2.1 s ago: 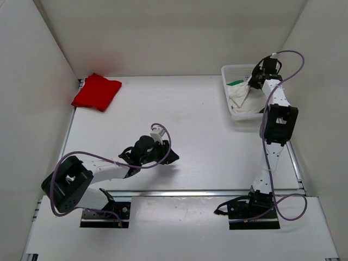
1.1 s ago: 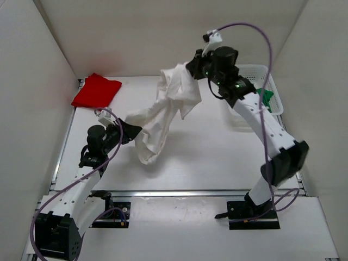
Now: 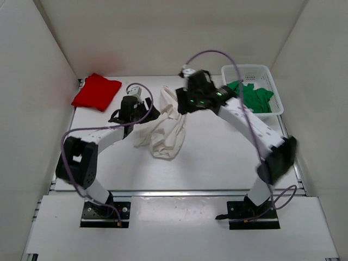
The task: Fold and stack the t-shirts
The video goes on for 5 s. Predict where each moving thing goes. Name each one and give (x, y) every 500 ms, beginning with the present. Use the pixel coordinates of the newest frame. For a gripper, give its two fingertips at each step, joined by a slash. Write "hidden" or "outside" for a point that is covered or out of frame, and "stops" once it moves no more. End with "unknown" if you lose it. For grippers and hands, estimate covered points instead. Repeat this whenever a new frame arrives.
white t-shirt: (165, 125) (165, 125) (167, 124) (175, 123) (176, 124) (159, 130) (176, 121) (174, 116) stops
robot's left gripper: (148, 116)/(159, 113) (161, 107)/(171, 104) (165, 104)/(165, 104) (132, 101)/(132, 101) (116, 102)/(116, 102) (99, 89)/(99, 89) (113, 122)/(113, 122) (115, 108)/(115, 108) (111, 115)/(114, 111) (112, 132)/(113, 130) (112, 132)/(113, 130)
robot's right gripper: (180, 110)/(188, 107) (186, 155)/(194, 155) (179, 142)/(180, 142) (202, 109)/(203, 109) (200, 104)/(201, 104) (213, 79)/(215, 79) (199, 69)/(201, 69) (200, 91)/(201, 91) (214, 146)/(218, 147) (208, 146)/(212, 147) (206, 147)/(210, 147)

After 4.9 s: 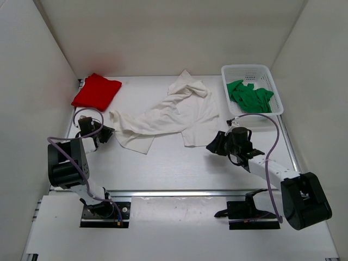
white t-shirt: (174, 116) (174, 116) (174, 116) (174, 116) (174, 116) (174, 116) (174, 116) (170, 112) (182, 109) (179, 127) (170, 81)
robot's left gripper: (111, 132)/(113, 129) (113, 130)/(114, 127) (115, 129)/(115, 127) (115, 129)/(115, 129) (115, 127)/(115, 127) (117, 119)/(117, 119) (121, 120)/(121, 120) (126, 83)/(126, 83) (84, 53)/(84, 53) (116, 83)/(116, 83) (97, 37)/(97, 37)
robot's right gripper: (207, 147)/(210, 147) (206, 148)/(209, 148) (206, 148)/(210, 149) (211, 146)/(216, 147) (214, 145)/(221, 147) (217, 141)/(223, 143) (216, 141)/(218, 141) (220, 93)/(221, 93) (248, 20)/(250, 20) (223, 52)/(224, 52) (237, 10)/(238, 10)

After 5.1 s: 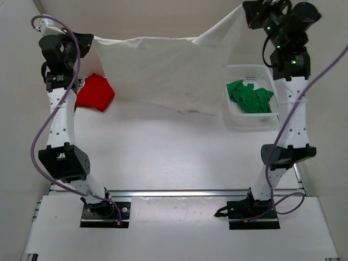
white t-shirt: (169, 70) (164, 97) (173, 118) (175, 117) (175, 110) (169, 108) (169, 79) (169, 104) (169, 123) stops
robot's left gripper: (92, 35)/(92, 35) (102, 96)/(102, 96) (108, 140)/(108, 140) (93, 73)/(93, 73) (83, 50)/(83, 50) (109, 72)/(109, 72) (70, 36)/(70, 36) (101, 130)/(101, 130) (102, 141)/(102, 141) (104, 140)/(104, 140) (104, 138)/(104, 138)
robot's right gripper: (244, 2)/(246, 2) (219, 107)/(220, 107) (223, 155)/(224, 155) (237, 71)/(239, 70) (254, 4)/(256, 4) (217, 46)/(218, 46) outside (219, 143)/(221, 143) (214, 172)/(215, 172) (224, 168)/(225, 168) (222, 138)/(222, 139)

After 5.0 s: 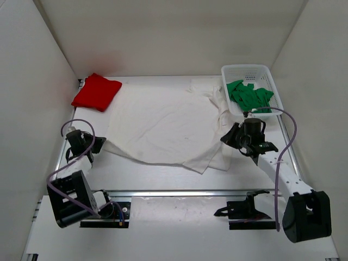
white t-shirt: (170, 123) (169, 119) (169, 117) (169, 116) (169, 115) (167, 116) (165, 118) (165, 120) (167, 125) stops
robot's left gripper: (104, 138)/(104, 138) (103, 129)/(103, 129) (106, 123)/(106, 123) (102, 122)/(104, 118) (104, 146)/(106, 140) (104, 140)/(104, 140) (100, 143)/(100, 143) (102, 147)/(102, 147) (101, 157)/(102, 156) (114, 140)/(117, 137) (149, 145)/(153, 145)
robot's right gripper: (222, 138)/(222, 139) (222, 118)/(223, 118) (223, 111)/(224, 111) (220, 107)/(221, 107) (215, 103)/(220, 104) (219, 141)/(225, 143) (221, 153)/(227, 156) (227, 154)/(228, 154) (228, 161)/(232, 164) (211, 149)/(213, 149) (202, 148)/(207, 149)

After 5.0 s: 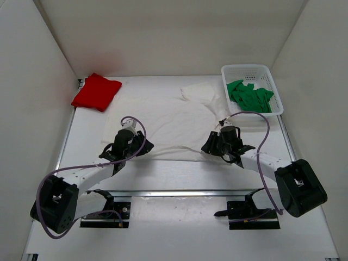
white t-shirt: (167, 126) (167, 126) (167, 126) (167, 126) (167, 126) (167, 127) (166, 133) stops
robot's left gripper: (149, 145)/(153, 145) (150, 149)/(153, 148) (150, 151)/(153, 150) (149, 149)/(152, 148) (154, 151)/(157, 151) (149, 158)/(152, 157) (143, 145)/(146, 144) (122, 105)/(124, 104) (109, 107)/(112, 104) (111, 104)/(115, 102) (111, 104)/(115, 103)
robot's right gripper: (202, 148)/(207, 149) (201, 149)/(205, 150) (198, 140)/(199, 140) (186, 120)/(189, 120) (190, 147)/(191, 147) (192, 160)/(193, 160) (193, 142)/(194, 142) (192, 117)/(193, 117) (188, 116)/(189, 116) (189, 115)/(190, 115) (194, 110)/(194, 110)

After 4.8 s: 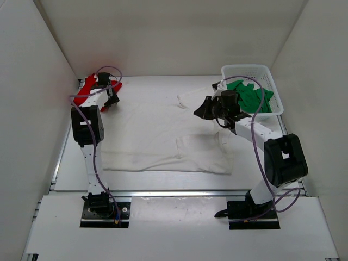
white t-shirt: (165, 134) (165, 134) (165, 134) (165, 134) (165, 134) (165, 134) (164, 136) (163, 142) (163, 146) stops
robot's left gripper: (110, 105)/(116, 103) (113, 104)/(113, 104) (116, 106)/(116, 106) (120, 106)/(120, 106) (121, 106)/(121, 106) (120, 106)/(120, 106) (111, 106)/(111, 106) (104, 111)/(104, 111) (101, 123)/(101, 123) (103, 142)/(103, 142) (111, 126)/(112, 124)
robot's right gripper: (193, 113)/(194, 113) (196, 109)/(196, 109) (206, 94)/(210, 95) (203, 89)/(210, 90) (205, 90)/(207, 90) (207, 84)/(208, 84) (207, 103)/(208, 103) (221, 117)/(222, 117) (222, 143)/(223, 143) (222, 161)/(223, 161) (211, 144)/(213, 144)

